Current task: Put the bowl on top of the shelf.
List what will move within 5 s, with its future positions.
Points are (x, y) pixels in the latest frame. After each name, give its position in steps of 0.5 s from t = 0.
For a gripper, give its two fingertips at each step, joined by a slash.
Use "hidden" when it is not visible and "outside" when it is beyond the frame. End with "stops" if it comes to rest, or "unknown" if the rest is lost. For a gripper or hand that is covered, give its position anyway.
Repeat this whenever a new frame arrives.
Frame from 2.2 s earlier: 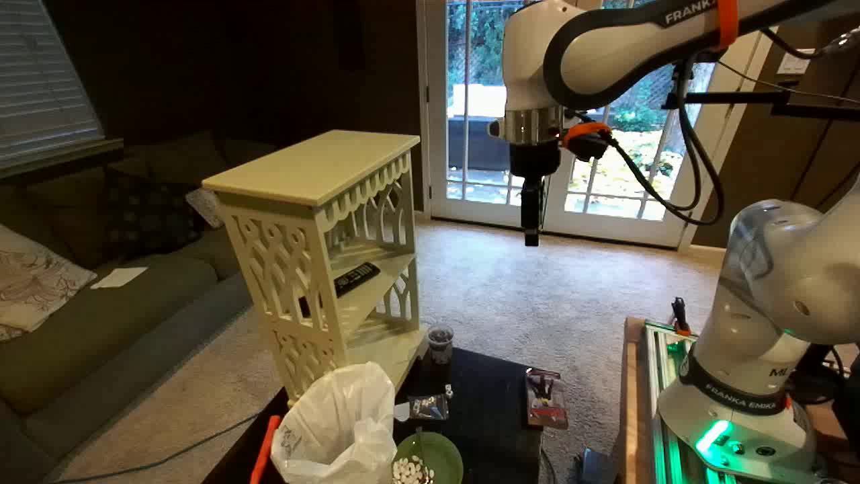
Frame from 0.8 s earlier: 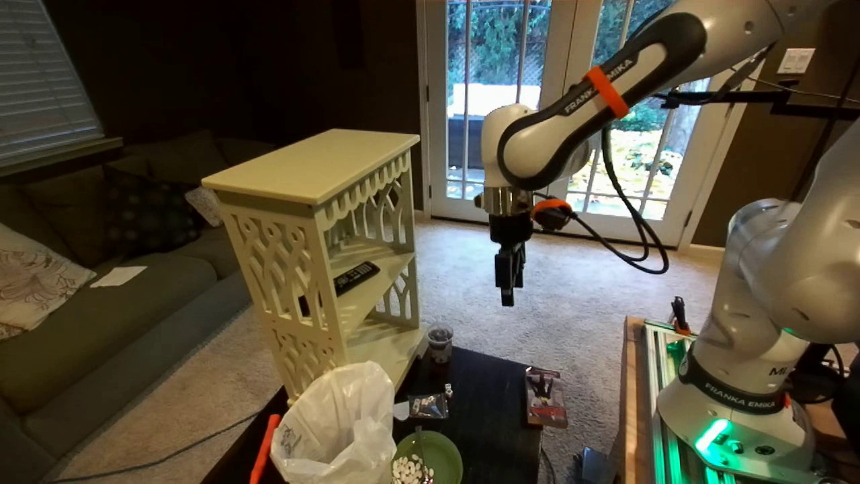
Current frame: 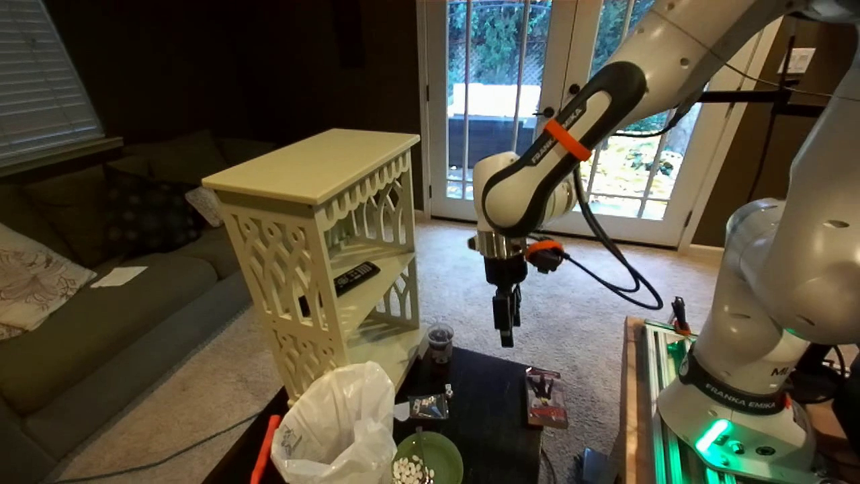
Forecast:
gripper: (516, 325)/(509, 344) (527, 396)/(525, 419) (521, 411)/(521, 434) (508, 474)/outside (489, 480)/outside (466, 463)/outside outside outside outside outside (464, 467)/(464, 468)

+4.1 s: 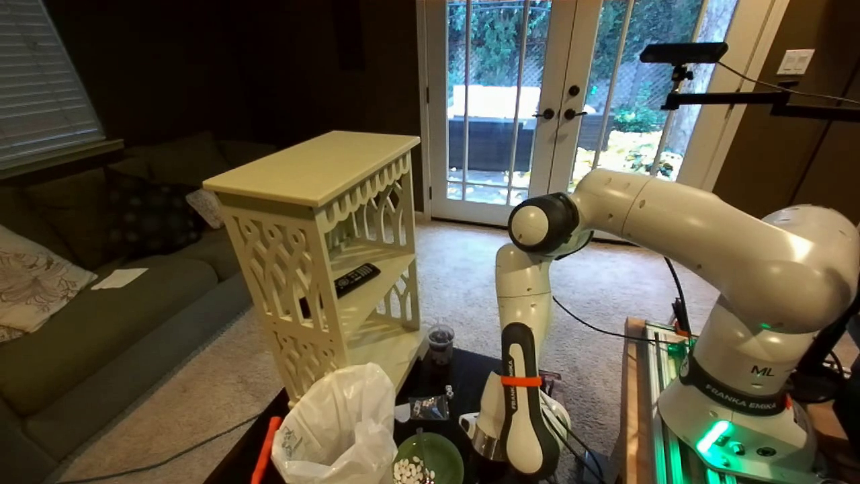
red plastic bowl: hidden hidden hidden (448, 459) (431, 420) (424, 380) (412, 324) (403, 274) (419, 245) (424, 204) (419, 153)
gripper: outside outside (468, 457)/(467, 458) (464, 445)/(464, 445) (450, 406)/(449, 406) (445, 379)/(444, 379) (441, 328)/(440, 328) (422, 278)/(421, 278) (444, 248)/(443, 247) (450, 223)/(449, 223) (439, 162)/(439, 161)

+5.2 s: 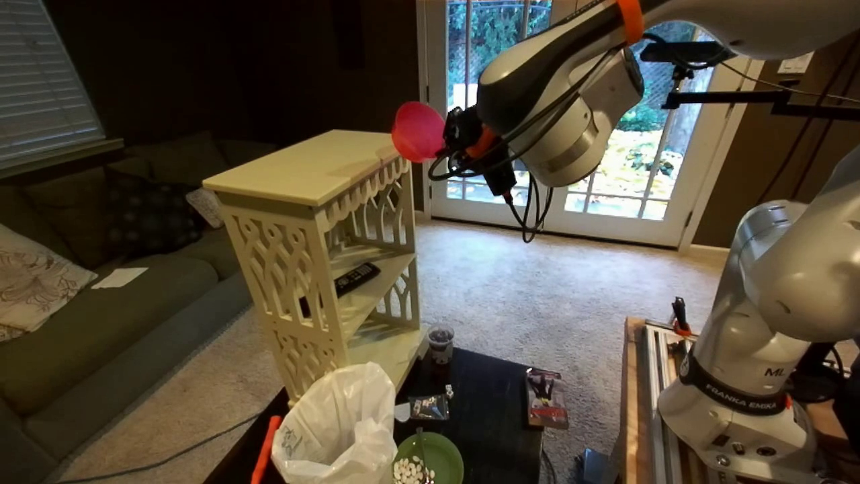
red plastic bowl: (418, 130) (417, 104) (415, 78) (398, 89) (384, 70) (382, 45) (367, 102) (355, 148) (350, 139) (338, 122) (324, 134)
gripper: (439, 155)/(438, 154) (432, 122)/(432, 121) (429, 104)/(429, 102) (412, 123)/(411, 122) (406, 93)/(406, 92) (416, 49)/(415, 48) (406, 63)/(405, 62) (397, 169)/(396, 168) (395, 146)/(394, 145) (374, 140)/(373, 139) (355, 155)/(354, 154)

